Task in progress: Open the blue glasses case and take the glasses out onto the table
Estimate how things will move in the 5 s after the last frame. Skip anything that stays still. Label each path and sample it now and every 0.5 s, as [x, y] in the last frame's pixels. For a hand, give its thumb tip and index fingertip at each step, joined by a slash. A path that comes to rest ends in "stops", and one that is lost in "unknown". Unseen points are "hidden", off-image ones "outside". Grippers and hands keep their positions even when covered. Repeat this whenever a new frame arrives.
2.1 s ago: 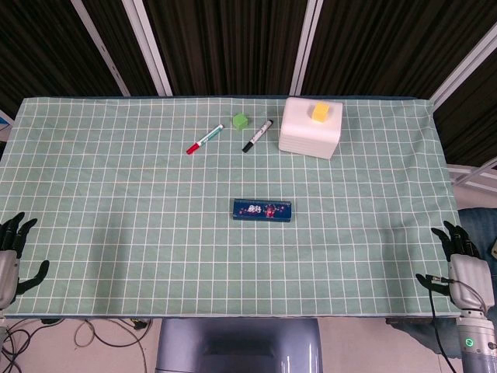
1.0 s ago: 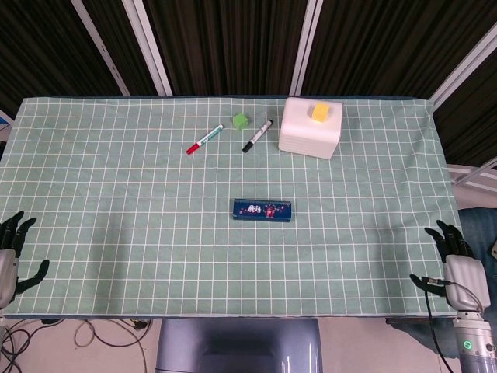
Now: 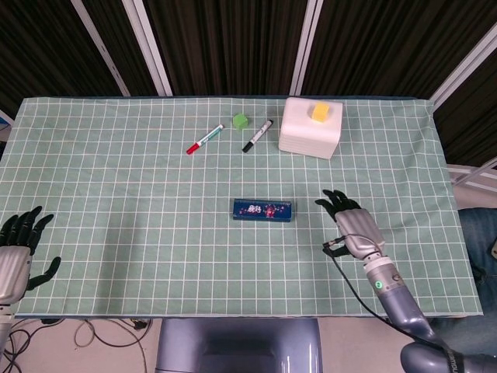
right robot hand: [324, 249]/[315, 201] [277, 232]/[268, 191] [257, 223]/[250, 189] [250, 224]/[244, 191] [247, 223]/[243, 189] [244, 223]/[241, 187] stops

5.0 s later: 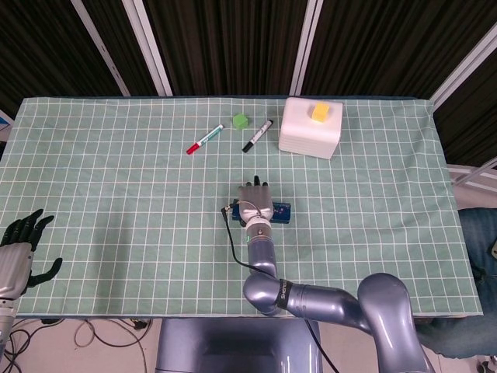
blue glasses case: [261, 212] [263, 213] [268, 214] [270, 216] [268, 214] [270, 210] [270, 204] [272, 200] [273, 198] stops
right robot hand: [242, 224]/[240, 188] [244, 224]/[240, 189] [248, 223]/[242, 189] [249, 223]/[242, 191] [249, 220]/[241, 189] [250, 214]/[243, 185] [252, 206]/[245, 178] [252, 203]/[245, 177] [252, 199]/[248, 173] [248, 191]/[252, 169] [248, 196]/[256, 155]

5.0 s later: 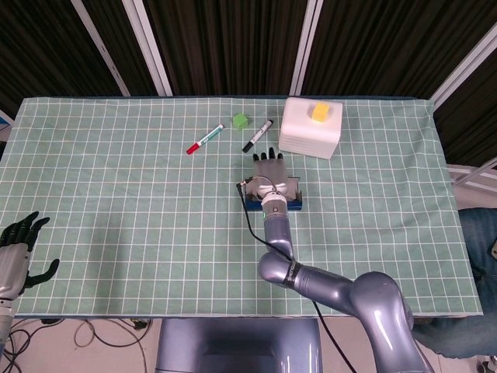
blue glasses case: [273, 194] [273, 190] [273, 189] [273, 189] [273, 189] [273, 190] [272, 191] [270, 193] [268, 195] [266, 197] [264, 205]
thin-framed glasses: [272, 199] [272, 199] [272, 199] [272, 199] [272, 199] [272, 200] [271, 201] [270, 203] [269, 204] [269, 207] [270, 213]
right robot hand: [248, 196]/[256, 155] [260, 198]/[265, 160] [277, 212]/[274, 174] [285, 223]/[278, 186] [286, 221]/[281, 189] [288, 221]/[283, 191] [283, 220]/[279, 191] [268, 221]/[265, 192] [257, 223]/[252, 196] [249, 226]/[243, 200] [262, 239]/[254, 213]

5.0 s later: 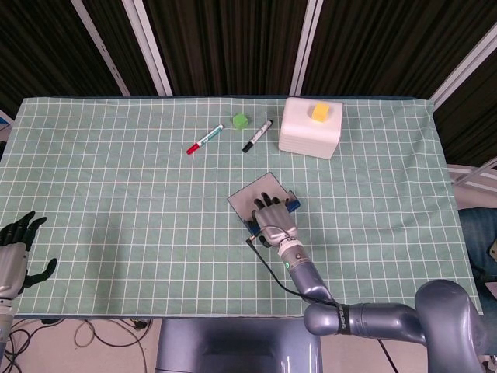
blue glasses case: [264, 205] [265, 207] [266, 215] [267, 219] [268, 221] [271, 227] [278, 233] [290, 236] stops
thin-framed glasses: [270, 213] [273, 214] [276, 220] [278, 223] [279, 225] [284, 228] [292, 229] [300, 226] stops
right robot hand: [262, 239]/[254, 213] [271, 239]/[262, 214] [278, 248]/[268, 222] [281, 251]/[271, 226] [282, 250]/[273, 227] [288, 252]/[282, 232] [300, 252]/[297, 228] [313, 243]/[311, 220] [319, 239]/[317, 211] [320, 240]/[313, 200] [320, 235]/[315, 194]

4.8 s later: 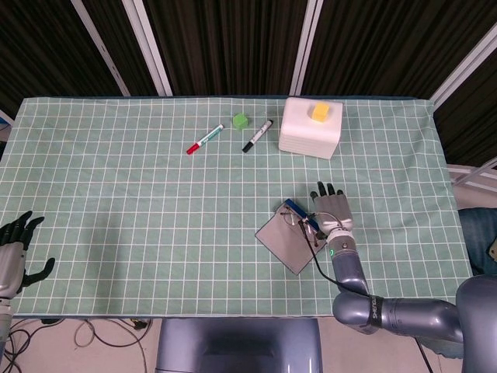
blue glasses case: [291, 236] [294, 236] [297, 235] [300, 234] [301, 231] [302, 228] stops
thin-framed glasses: [301, 225] [302, 225] [304, 223] [305, 221] [305, 218] [304, 215] [302, 212] stops
right robot hand: [318, 235]/[313, 194] [323, 235]/[319, 194] [326, 232]/[323, 191] [326, 227]/[323, 186] [322, 220]/[319, 180] [314, 214]/[311, 174] [307, 209]/[304, 169] [300, 208]/[297, 167] [305, 215]/[303, 176] [302, 209]/[302, 173] [297, 211]/[297, 177]

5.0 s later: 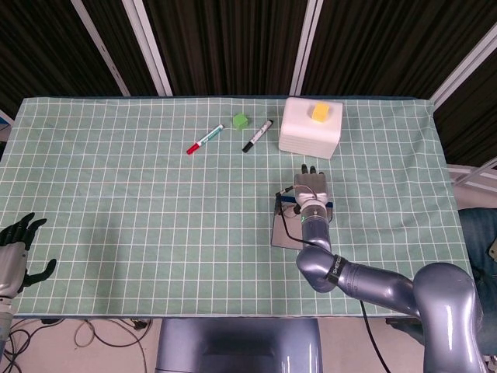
blue glasses case: [302, 224] [302, 224] [302, 224] [302, 224] [302, 224] [300, 225] [297, 225] [287, 222] [277, 214] [273, 207] [270, 197]
thin-framed glasses: [302, 211] [302, 211] [302, 211] [302, 211] [302, 212] [301, 213] [297, 213] [287, 210] [276, 201] [273, 196] [272, 189]
right robot hand: [297, 211]/[297, 177] [297, 211]/[297, 178] [298, 210]/[298, 178] [300, 210]/[300, 178] [300, 210]/[300, 178] [299, 211]/[299, 180] [295, 211]/[294, 180] [285, 209]/[284, 178] [276, 202]/[274, 171] [273, 197]/[271, 164] [273, 190]/[270, 156]

